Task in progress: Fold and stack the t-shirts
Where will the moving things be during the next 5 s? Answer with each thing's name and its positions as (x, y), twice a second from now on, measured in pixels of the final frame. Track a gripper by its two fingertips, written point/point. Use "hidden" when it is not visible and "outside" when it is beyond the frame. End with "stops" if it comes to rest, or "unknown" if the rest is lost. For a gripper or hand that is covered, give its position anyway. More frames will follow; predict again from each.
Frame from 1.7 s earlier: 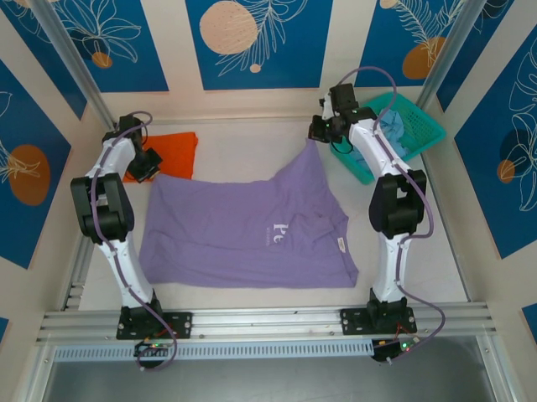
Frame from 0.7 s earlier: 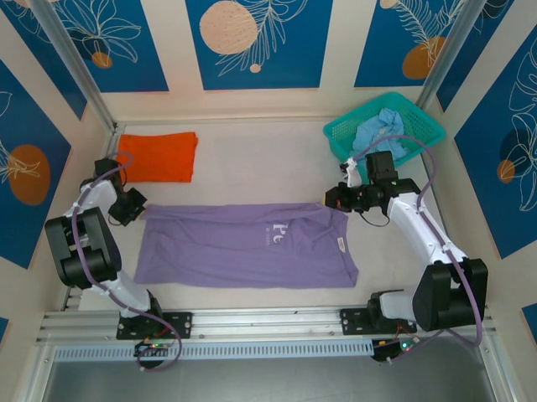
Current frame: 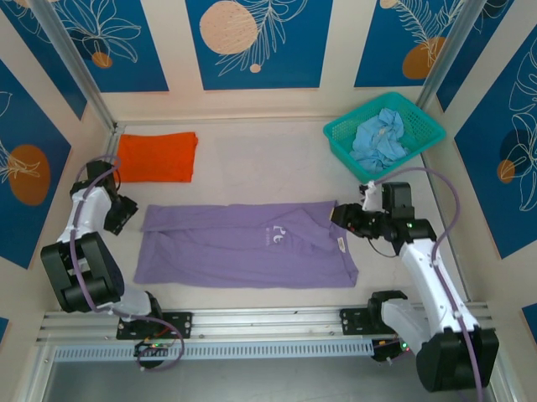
purple t-shirt: (247, 245) (247, 245) (246, 245) (245, 241) (245, 241) (245, 241) (245, 241) (245, 241) (245, 241) (241, 236) (235, 229)
robot's left gripper: (120, 229)/(129, 218) (166, 195)/(171, 192) (160, 211)/(163, 210) (148, 191)/(160, 182) (231, 188)/(244, 183) (242, 207)/(255, 202) (242, 207)/(255, 203) (241, 206)/(254, 203) (240, 206)/(254, 202) (224, 194)/(241, 191) (193, 225)/(211, 222)
robot's right gripper: (331, 215)/(339, 219) (323, 207)/(328, 211) (321, 206)/(325, 207) (317, 186)/(329, 191) (293, 195)/(304, 199) (291, 205)/(301, 207) (293, 209)/(295, 209) (281, 236)/(286, 237) (290, 219)/(302, 223) (307, 213)/(315, 216) (278, 173)/(288, 178)

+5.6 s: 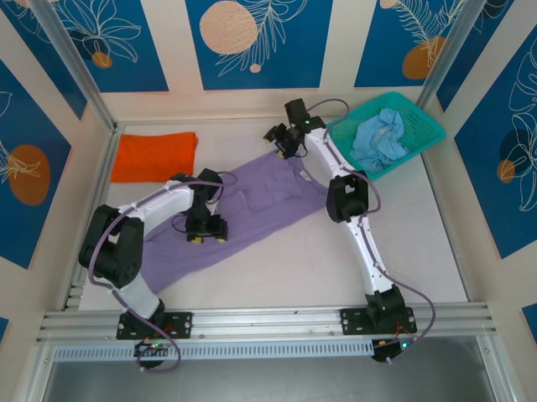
purple t-shirt: (227, 219) (235, 215) (244, 211) (243, 209) (232, 210) (243, 213) (254, 214) stops
robot's left gripper: (203, 242)/(221, 241) (226, 247)/(244, 249) (260, 235)/(278, 234) (201, 208)/(221, 203) (187, 242)/(205, 236) (216, 259)/(235, 253) (229, 238)/(252, 231) (200, 232)/(220, 224) (186, 276)/(200, 267) (194, 272)/(204, 265) (201, 274)/(201, 274)
robot's right gripper: (267, 141)/(277, 151) (297, 153)/(309, 162) (301, 187)/(312, 195) (286, 174)/(297, 181) (258, 166)/(270, 172) (271, 167)/(283, 173) (299, 165)/(311, 172) (277, 201)/(292, 207) (276, 293)/(291, 295) (267, 292)/(277, 293) (277, 293)/(278, 293)

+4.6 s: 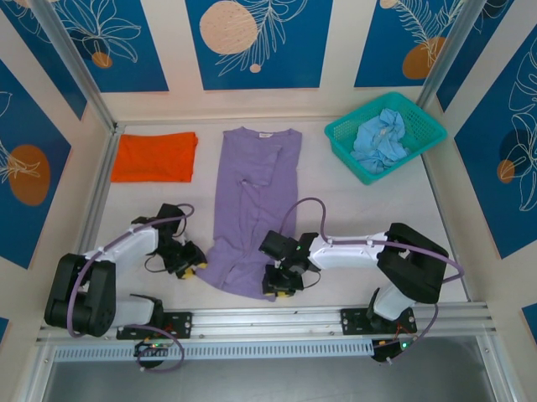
purple t-shirt: (254, 214) (255, 213) (255, 216) (257, 204) (258, 190) (258, 183) (258, 183) (258, 183) (253, 192) (249, 207) (251, 205)
robot's left gripper: (195, 273)/(204, 267) (200, 278)/(200, 278) (201, 291)/(201, 291) (211, 268)/(211, 268) (217, 197)/(217, 197) (215, 188)/(217, 186) (204, 167)/(213, 159) (231, 211)/(234, 210) (219, 238)/(223, 237) (214, 238)/(222, 235) (219, 213)/(226, 211)
robot's right gripper: (268, 293)/(277, 294) (282, 292)/(282, 292) (292, 292)/(293, 292) (295, 279)/(296, 279) (293, 206)/(294, 206) (294, 193)/(296, 195) (298, 173)/(307, 184) (282, 223)/(282, 223) (279, 240)/(280, 241) (276, 233)/(282, 237) (282, 206)/(287, 210)

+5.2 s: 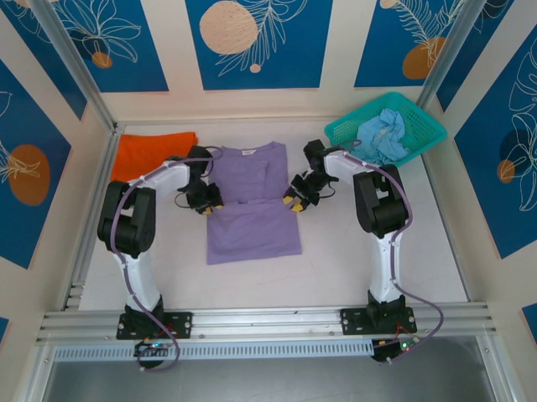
purple t-shirt: (251, 204) (251, 204) (251, 204) (251, 204) (251, 204) (251, 204) (251, 204) (251, 204) (253, 210) (259, 220) (261, 208)
robot's left gripper: (212, 211)/(219, 208) (251, 195)/(254, 194) (258, 208)/(260, 208) (233, 198)/(243, 196) (202, 251)/(224, 245) (201, 271)/(215, 263) (203, 270)/(212, 264) (209, 261)/(213, 259) (205, 256)/(205, 256) (203, 274)/(203, 274) (213, 202)/(213, 202)
robot's right gripper: (286, 203)/(292, 208) (281, 196)/(283, 198) (284, 203)/(284, 204) (281, 196)/(289, 203) (291, 232)/(302, 240) (291, 247)/(302, 252) (295, 251)/(304, 255) (297, 253)/(297, 253) (298, 258)/(298, 259) (304, 280)/(304, 280) (304, 220)/(305, 220)

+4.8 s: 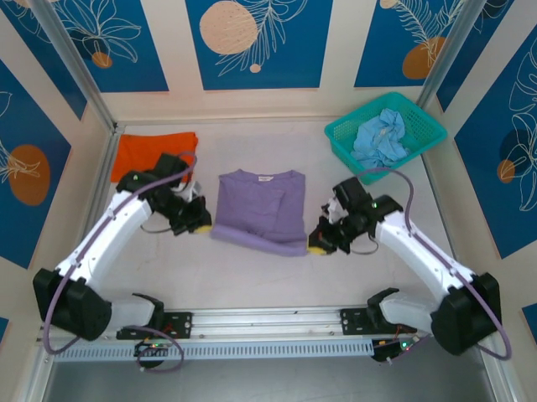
purple t-shirt: (261, 212) (260, 201) (257, 200) (254, 206) (251, 213) (253, 218) (253, 219) (254, 219) (254, 219) (254, 216) (250, 204)
robot's left gripper: (210, 228)/(210, 228) (222, 171)/(222, 171) (209, 160)/(224, 147) (236, 179)/(246, 175) (224, 227)/(235, 224) (215, 199)/(228, 194) (222, 193)/(225, 192) (204, 190)/(218, 185) (205, 208)/(223, 201) (210, 207)/(217, 206) (229, 181)/(229, 181)
robot's right gripper: (309, 249)/(309, 249) (302, 185)/(303, 186) (304, 156)/(317, 170) (277, 193)/(280, 195) (274, 227)/(276, 229) (270, 232)/(278, 236) (277, 194)/(280, 197) (279, 190)/(288, 198) (265, 182)/(280, 194) (275, 194)/(289, 206) (284, 202)/(298, 215)

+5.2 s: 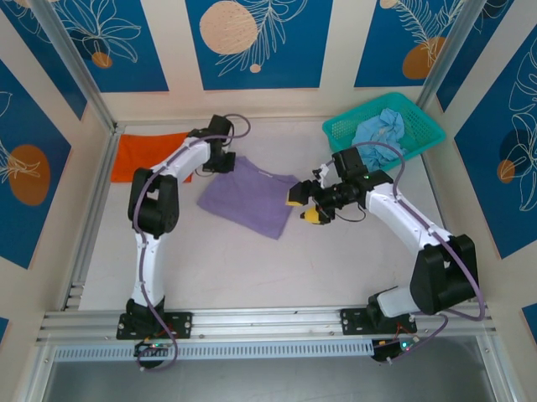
purple t-shirt: (248, 198) (225, 156) (205, 150) (185, 146) (166, 142) (163, 151) (162, 155) stops
robot's left gripper: (224, 170)/(224, 170) (208, 123)/(208, 123) (186, 124)/(186, 124) (163, 113)/(163, 113) (146, 111)/(146, 111) (134, 133)/(138, 132) (78, 129)/(110, 122) (119, 172)/(148, 156) (123, 233)/(154, 221) (141, 200)/(170, 195) (152, 195)/(181, 193)
robot's right gripper: (287, 203)/(301, 216) (294, 206)/(308, 220) (295, 207)/(310, 221) (286, 204)/(302, 218) (280, 202)/(296, 215) (276, 201)/(293, 214) (284, 187)/(307, 202) (345, 176)/(375, 187) (349, 214)/(380, 216) (347, 194)/(375, 197) (341, 199)/(368, 198)

